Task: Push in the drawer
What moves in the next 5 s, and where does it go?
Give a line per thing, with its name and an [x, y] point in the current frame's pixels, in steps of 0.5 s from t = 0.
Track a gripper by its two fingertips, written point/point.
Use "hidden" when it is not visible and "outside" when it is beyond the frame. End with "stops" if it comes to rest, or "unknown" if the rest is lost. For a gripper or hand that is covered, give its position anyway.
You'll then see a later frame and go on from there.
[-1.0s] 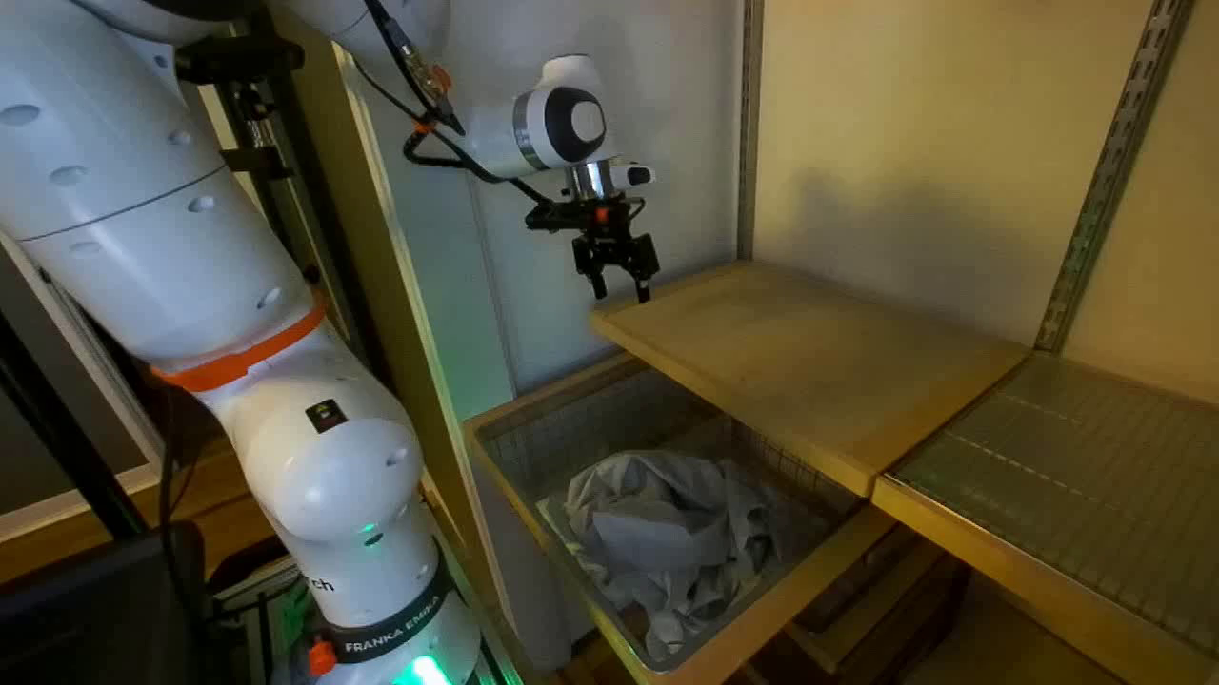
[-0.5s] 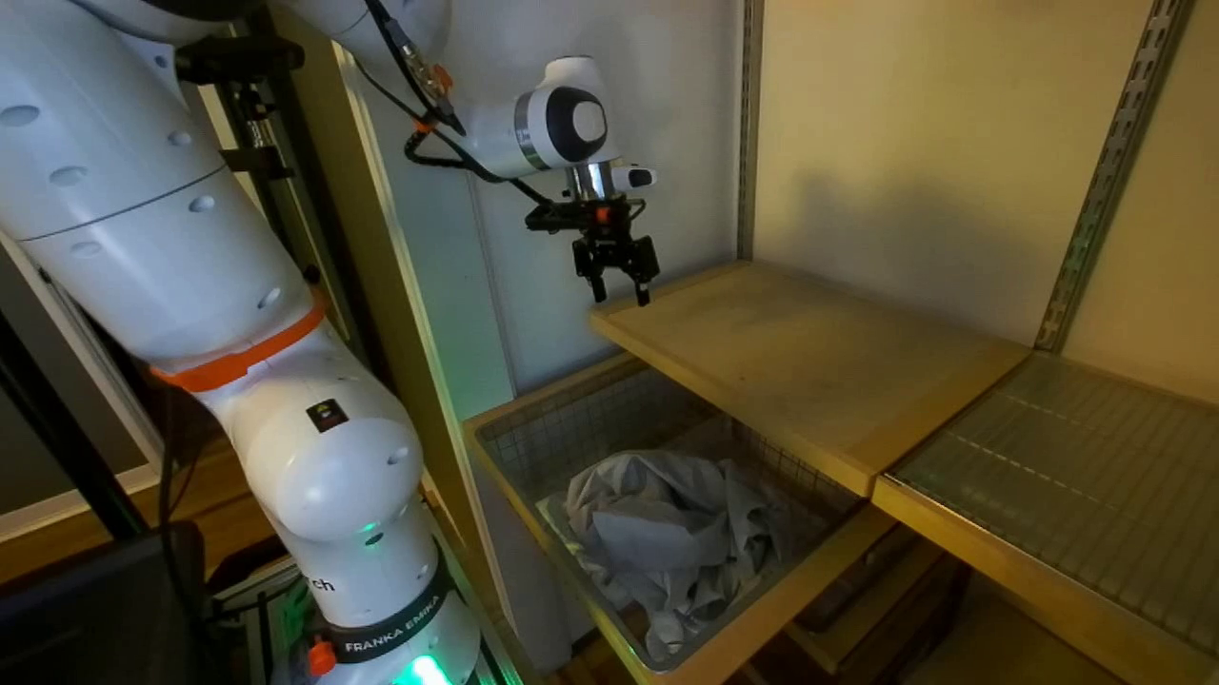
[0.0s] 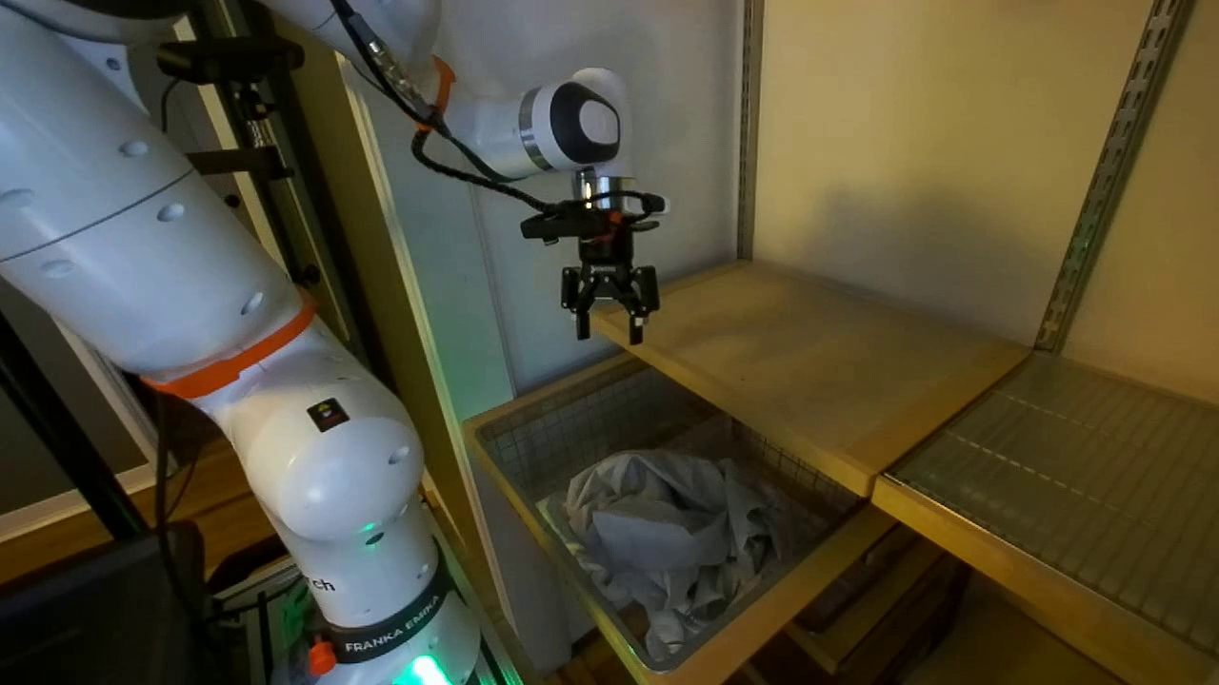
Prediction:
gripper: [637, 342]/[588, 339] [600, 412]/[543, 399] [596, 442]/[539, 423] [613, 485]/[555, 459] [645, 504]/[582, 478] [649, 505]/[587, 479] [667, 571]/[606, 528] [656, 633]/[592, 576] [655, 677]/[594, 614] outside/[585, 644] outside/[608, 652]

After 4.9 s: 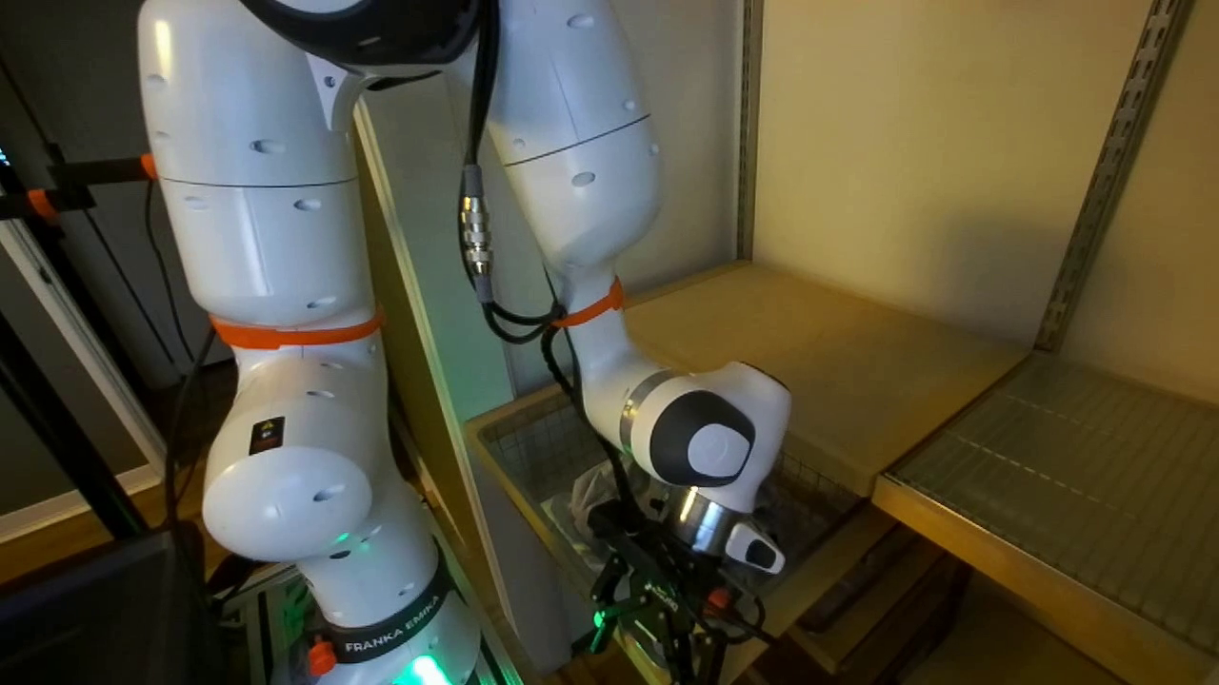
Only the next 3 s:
wood-framed wire basket drawer: [667, 510] [701, 489] [749, 456] [775, 438] stops
crumpled white cloth: [663, 540] [697, 515] hidden hidden hidden hidden [760, 470]
gripper: outside/[600, 654] [713, 683]/[651, 631] [756, 632]/[695, 594] [762, 590]/[704, 559] [770, 578]/[712, 550] [757, 528]/[709, 494] [735, 476]/[692, 436]

